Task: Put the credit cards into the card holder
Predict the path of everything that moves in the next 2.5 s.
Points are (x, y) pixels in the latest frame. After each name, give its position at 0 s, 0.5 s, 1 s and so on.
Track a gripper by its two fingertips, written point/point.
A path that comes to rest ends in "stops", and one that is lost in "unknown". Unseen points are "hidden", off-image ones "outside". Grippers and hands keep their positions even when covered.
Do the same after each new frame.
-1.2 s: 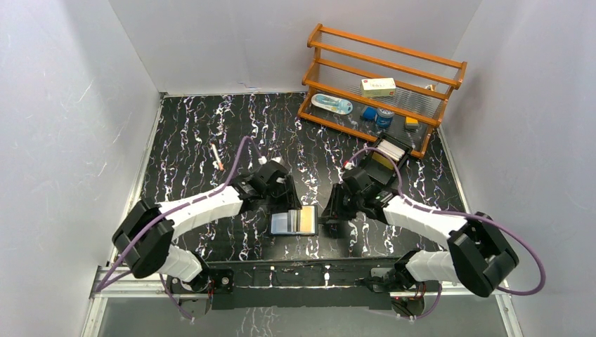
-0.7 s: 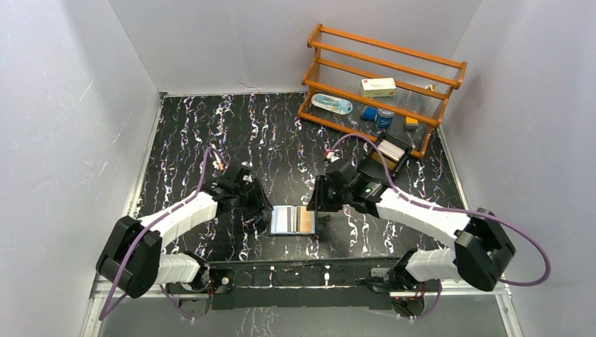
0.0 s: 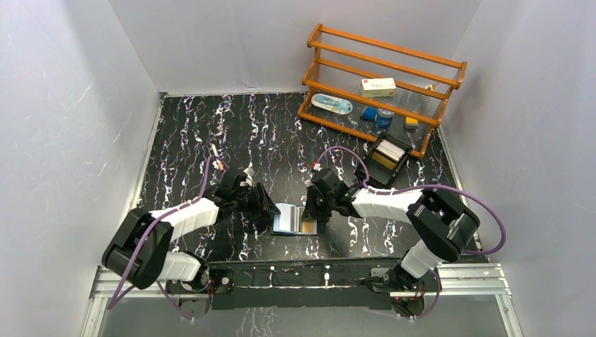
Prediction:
black card holder with cards: (295, 220) (299, 220) (302, 221) (303, 220) (300, 214) (285, 209)
robot's left gripper: (273, 217)/(280, 213) (283, 211)/(288, 207) (287, 215)/(291, 212) (290, 215)/(290, 215) (284, 209)/(284, 209) (270, 206)/(270, 206)

